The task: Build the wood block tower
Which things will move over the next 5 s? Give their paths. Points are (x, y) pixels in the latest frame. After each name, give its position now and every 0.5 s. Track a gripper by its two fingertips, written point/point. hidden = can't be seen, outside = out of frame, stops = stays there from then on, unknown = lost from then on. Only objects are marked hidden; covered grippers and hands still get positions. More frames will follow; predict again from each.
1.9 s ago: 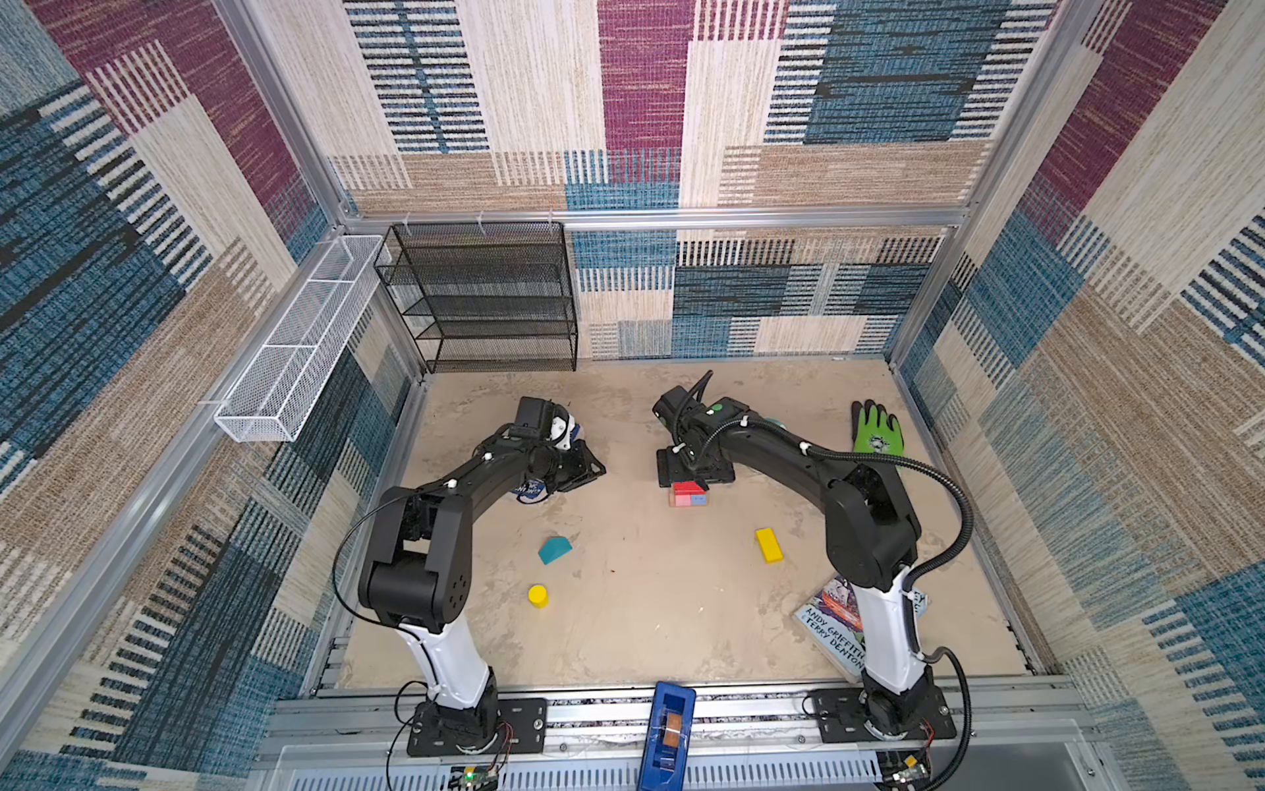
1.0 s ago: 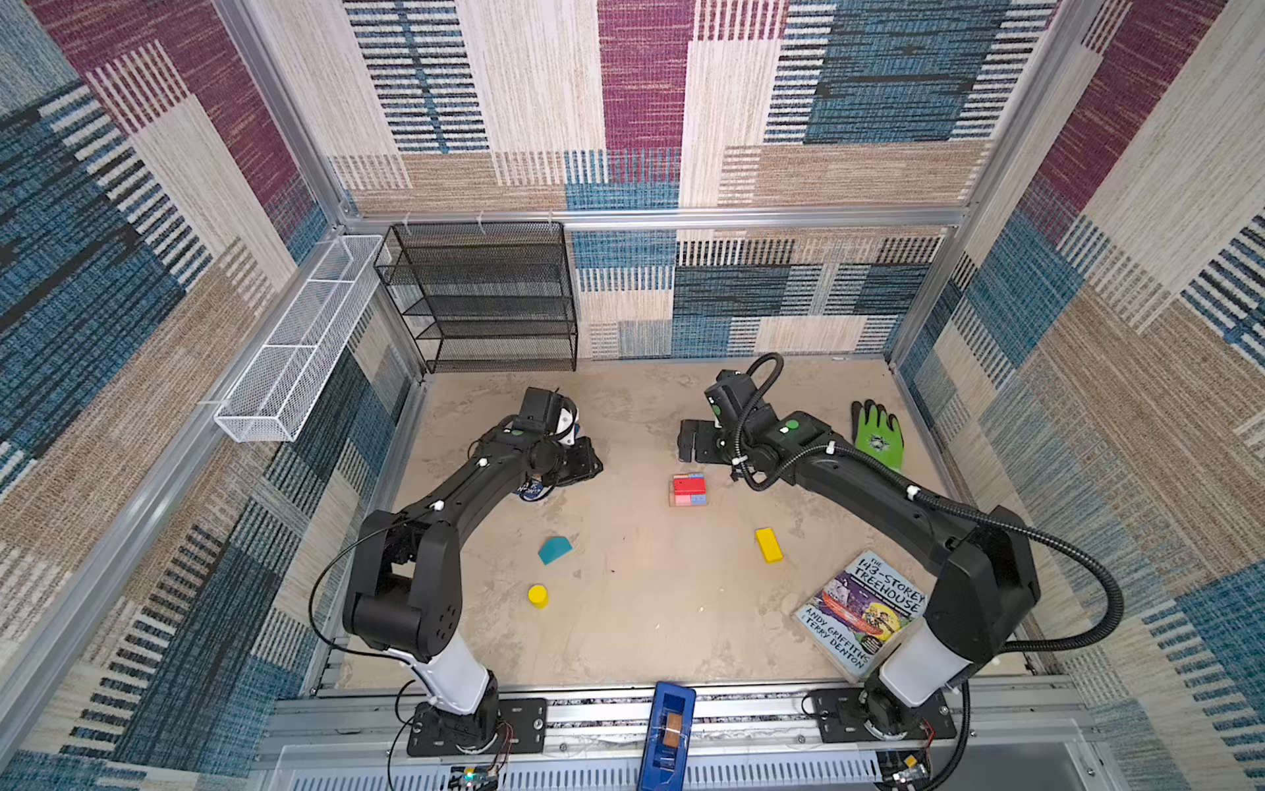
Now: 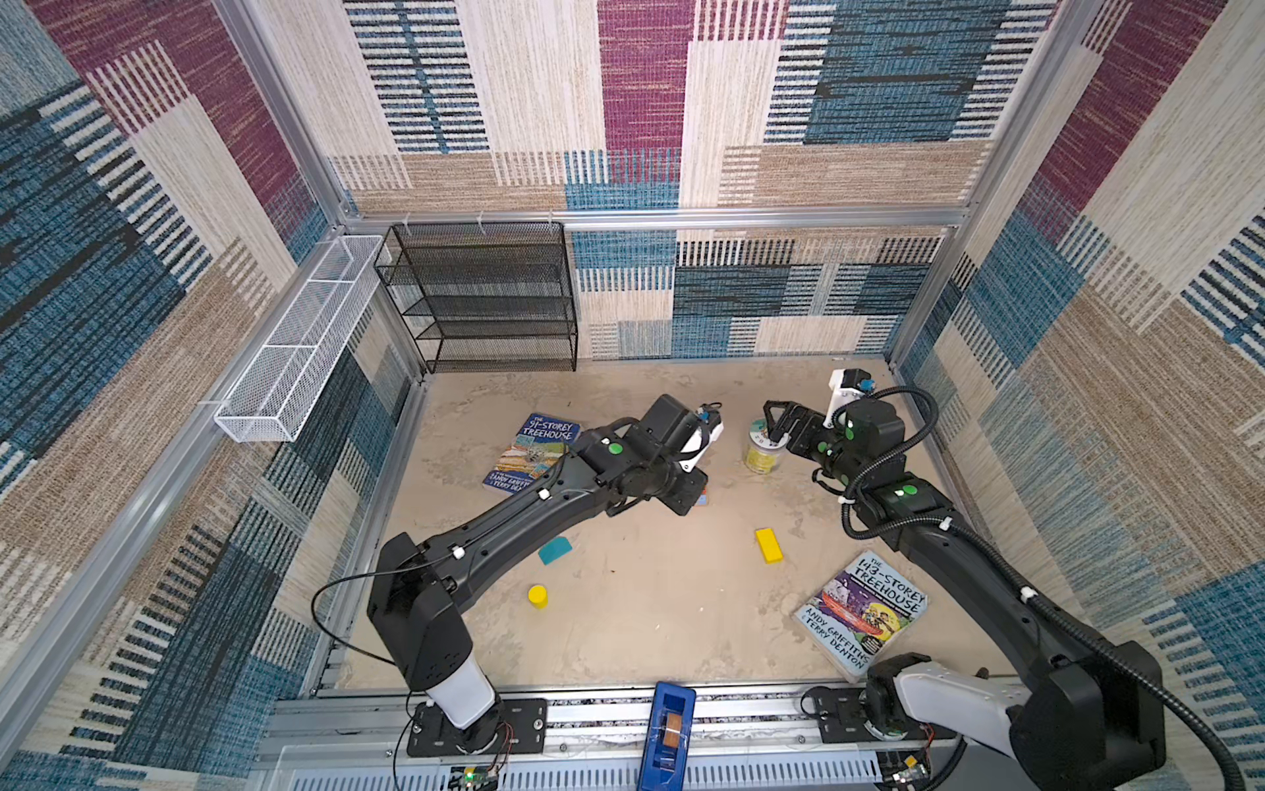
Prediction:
robot's left gripper: (684, 477)/(700, 489) (719, 494)/(738, 519) (745, 505)/(763, 541) (764, 516)/(776, 560) (775, 518)/(782, 563) (772, 517)/(780, 562) (765, 530)/(773, 573) (765, 525)/(775, 567) (765, 526)/(775, 566) (766, 528)/(775, 562) (768, 526)/(777, 554)
robot's right gripper: (765, 405)/(805, 421) (791, 405)/(820, 426) (816, 414)/(838, 441) (831, 400)/(851, 426) (836, 408)/(856, 433) stops

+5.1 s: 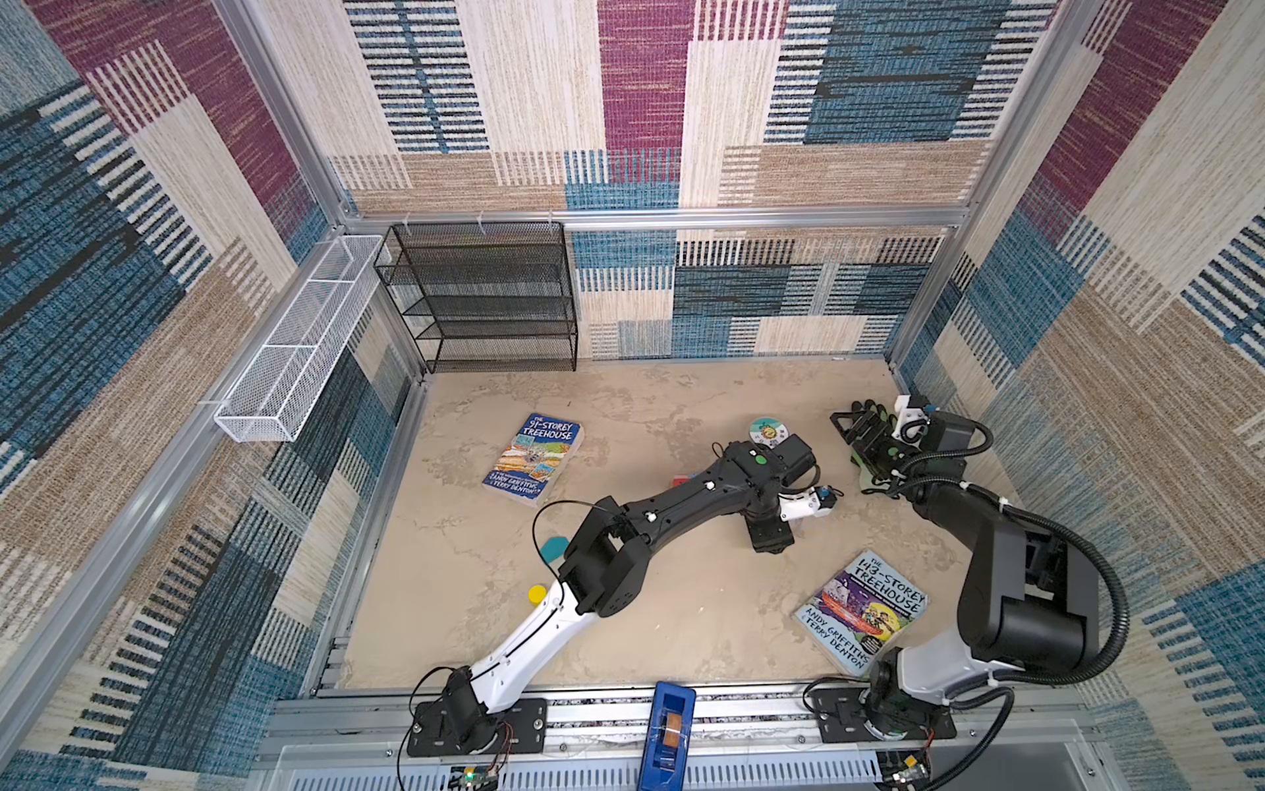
robot's left gripper: (770, 523)/(779, 551) (755, 505)/(769, 536) (719, 485)/(744, 510) (677, 469)/(709, 477) (672, 476)/(704, 477) stops
robot's right gripper: (834, 416)/(854, 442) (839, 409)/(860, 435) (817, 401)/(839, 424) (789, 395)/(809, 416) stops

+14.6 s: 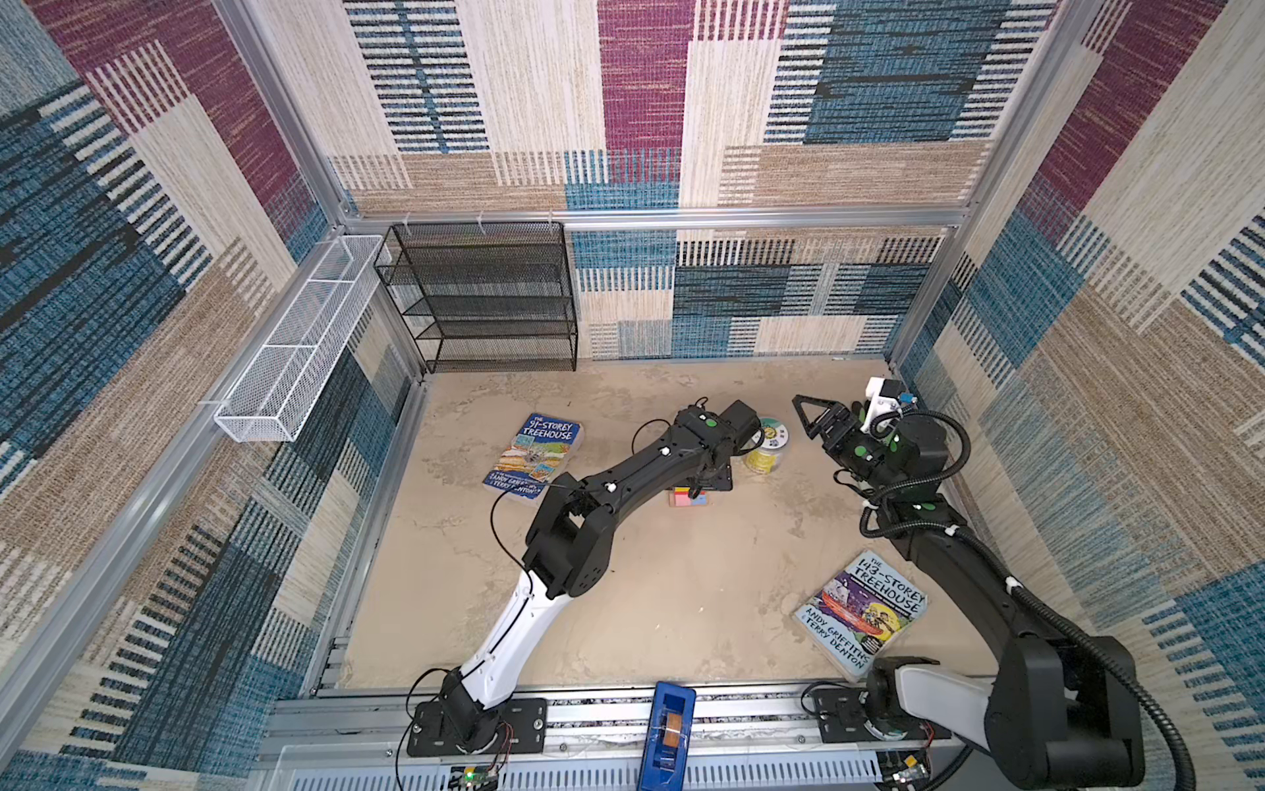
robot's left gripper: (671, 479)/(712, 480) (670, 463)/(720, 464) (672, 444)/(724, 445) (622, 435)/(678, 435) (560, 451)/(615, 446) (511, 466)/(567, 455) stops
robot's right gripper: (795, 399)/(815, 419) (796, 399)/(815, 419) (797, 398)/(816, 418) (767, 392)/(790, 409) (690, 416)/(724, 423) (668, 471)/(692, 470) (685, 497)/(686, 497) stops

